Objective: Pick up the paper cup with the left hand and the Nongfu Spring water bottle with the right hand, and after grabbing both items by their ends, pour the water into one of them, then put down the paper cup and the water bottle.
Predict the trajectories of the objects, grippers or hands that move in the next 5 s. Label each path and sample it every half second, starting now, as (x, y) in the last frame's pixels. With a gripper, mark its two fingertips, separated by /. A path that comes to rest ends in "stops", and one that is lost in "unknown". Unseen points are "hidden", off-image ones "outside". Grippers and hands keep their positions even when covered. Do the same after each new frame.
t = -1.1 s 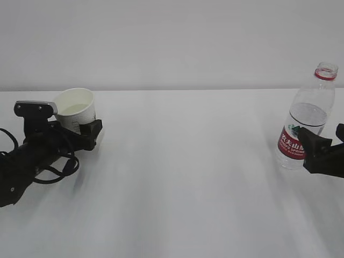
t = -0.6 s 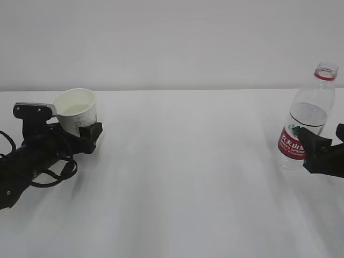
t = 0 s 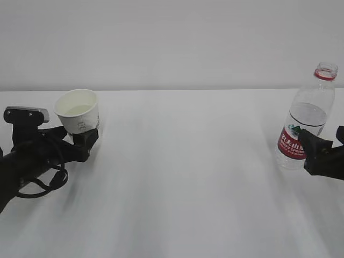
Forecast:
robot's left gripper: (68, 131)/(95, 133) (56, 129)/(83, 131) (42, 92)/(70, 94) (5, 27)/(32, 28) outside/(1, 26) outside outside stops
robot's right gripper: (302, 136)/(335, 132) (321, 117)/outside (343, 63)/outside outside outside stops

